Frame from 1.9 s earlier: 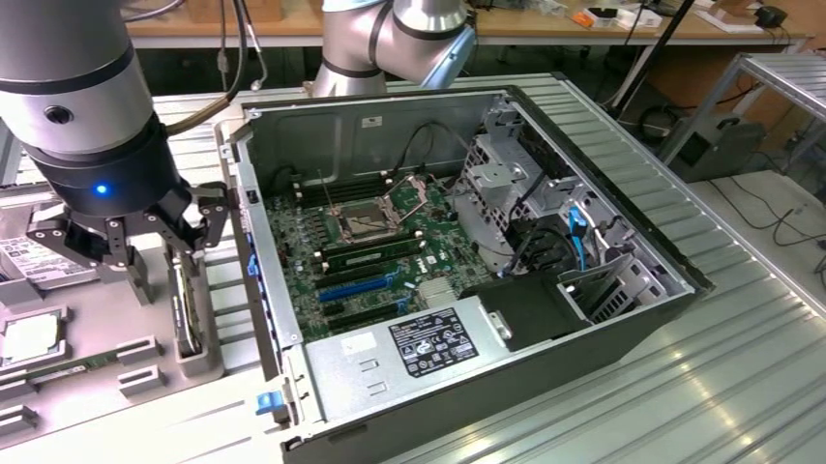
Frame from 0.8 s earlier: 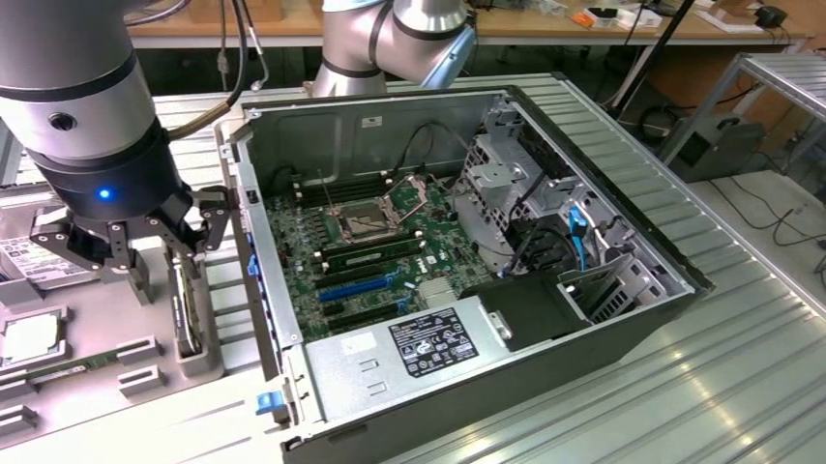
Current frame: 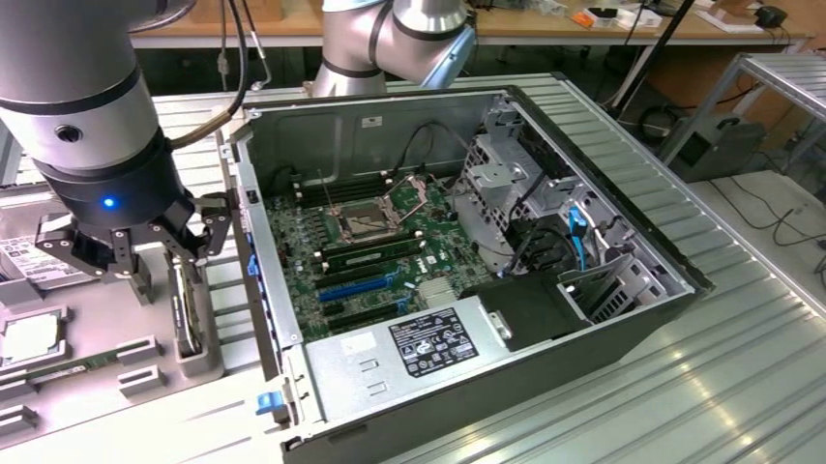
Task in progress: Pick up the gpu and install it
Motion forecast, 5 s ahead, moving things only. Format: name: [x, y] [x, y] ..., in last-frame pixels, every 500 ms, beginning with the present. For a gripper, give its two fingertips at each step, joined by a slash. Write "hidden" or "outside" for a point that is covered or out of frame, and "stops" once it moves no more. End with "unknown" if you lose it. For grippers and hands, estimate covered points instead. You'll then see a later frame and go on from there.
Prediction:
gripper: [194, 276]/[148, 285] [195, 279]/[150, 288] [196, 281]/[151, 290] [197, 283]/[152, 292] [198, 287]/[154, 296] [200, 292]/[156, 301] [200, 295]/[157, 304] [202, 300]/[159, 309] stops

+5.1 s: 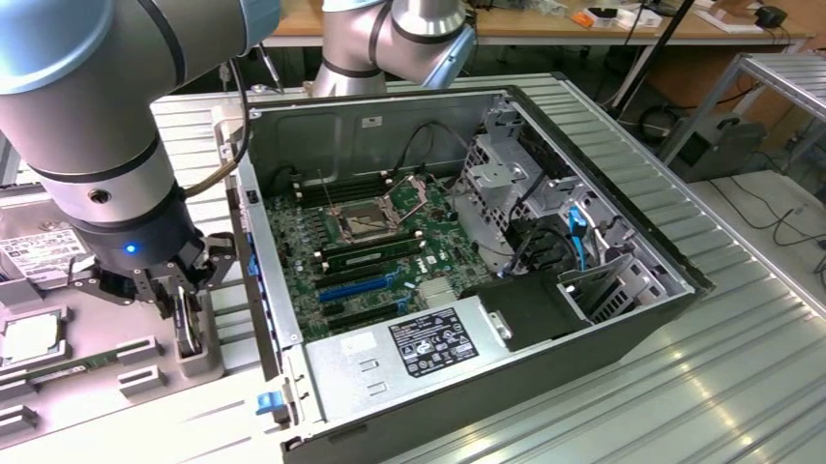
graphics card: [185, 305] [183, 305] [182, 305] [182, 305] [182, 305] [182, 305] [181, 304] [180, 302] [178, 299] [177, 294] [175, 290]
gripper: [195, 305]/[169, 310] [191, 306]/[172, 310] [191, 306]/[173, 310] [191, 306]/[173, 310] [191, 306]/[173, 310] [191, 306]/[173, 310] [190, 304]/[172, 308] [189, 302]/[171, 306] [188, 298]/[169, 301] [186, 293]/[167, 297] [184, 288]/[165, 291]

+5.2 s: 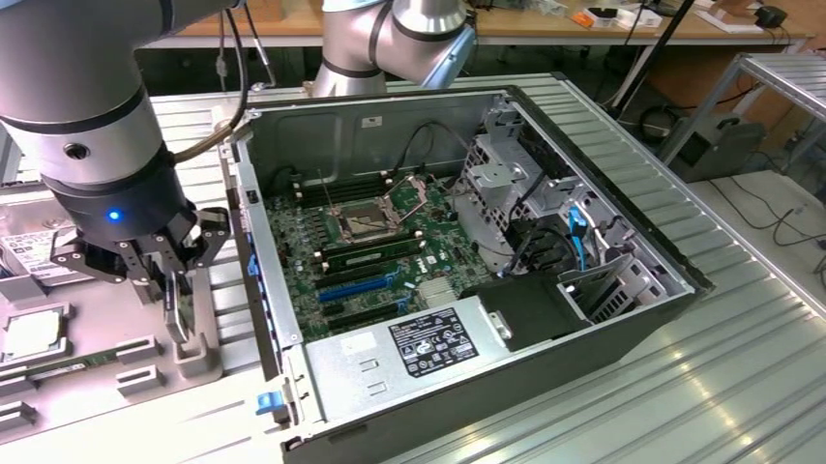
graphics card: [174, 289] [173, 287] [172, 286] [171, 284] [168, 278] [165, 272] [163, 267] [161, 263] [159, 259] [157, 255] [156, 252]
gripper: [184, 287]/[164, 291] [184, 287]/[164, 291] [183, 285]/[164, 289] [180, 279]/[161, 283] [178, 274]/[158, 278] [176, 269]/[156, 272] [174, 263]/[153, 267] [172, 259]/[151, 263] [171, 255]/[149, 258] [169, 251]/[147, 255] [168, 247]/[145, 250]

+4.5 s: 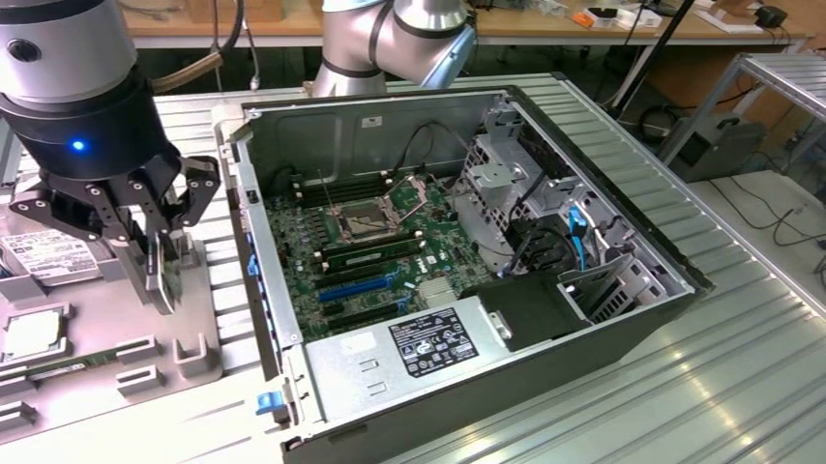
graphics card: [157, 255] [156, 252] [154, 247] [152, 243] [151, 241] [151, 239] [150, 237] [149, 234] [147, 232] [146, 229] [143, 223]
gripper: [169, 251]/[147, 255] [168, 247]/[145, 250] [165, 241]/[143, 245] [164, 238]/[141, 242] [163, 236]/[140, 240] [163, 234]/[140, 238] [162, 232]/[139, 235] [161, 230]/[138, 233] [159, 226]/[136, 229] stops

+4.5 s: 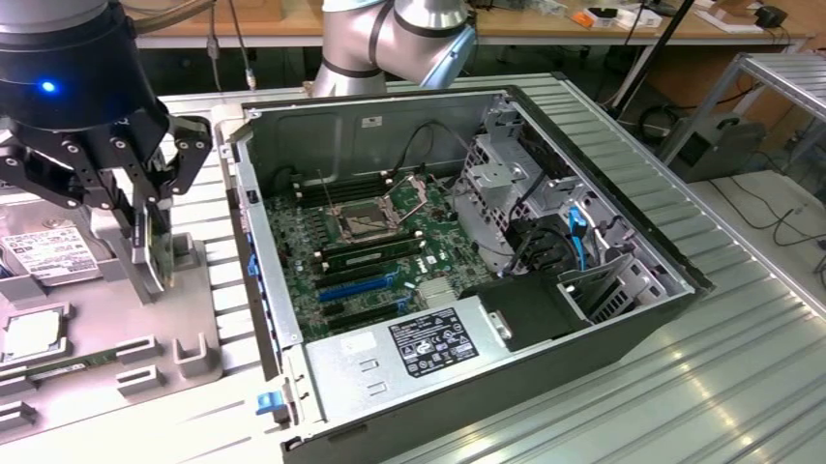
graphics card: [146, 229] [143, 223] [141, 217] [138, 211] [136, 205] [133, 196] [132, 189] [132, 189] [137, 189] [142, 188] [148, 187]
gripper: [159, 224]/[135, 227] [158, 223]/[134, 226] [156, 217]/[132, 221] [152, 208]/[127, 212] [147, 195]/[121, 198] [143, 186]/[117, 189] [141, 181]/[115, 184] [141, 181]/[115, 184] [146, 180]/[120, 183] [153, 179]/[127, 182] [158, 179]/[132, 182]

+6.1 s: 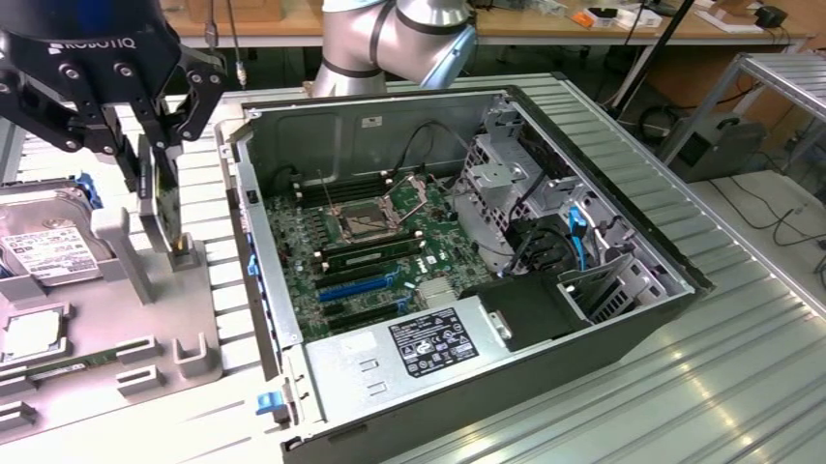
graphics card: [159, 187] [166, 185] [174, 184] [183, 182] [192, 180] [203, 179] [213, 177] [222, 176] [230, 175] [238, 174] [244, 173]
gripper: [169, 177]/[143, 180] [174, 176]/[149, 179] [183, 175]/[158, 178] [192, 174]/[168, 177] [201, 173]/[177, 176] [213, 171]/[188, 174] [221, 170]/[197, 173] [229, 169]/[205, 172] [237, 168]/[214, 171] [243, 167]/[221, 170] [251, 166]/[228, 169]

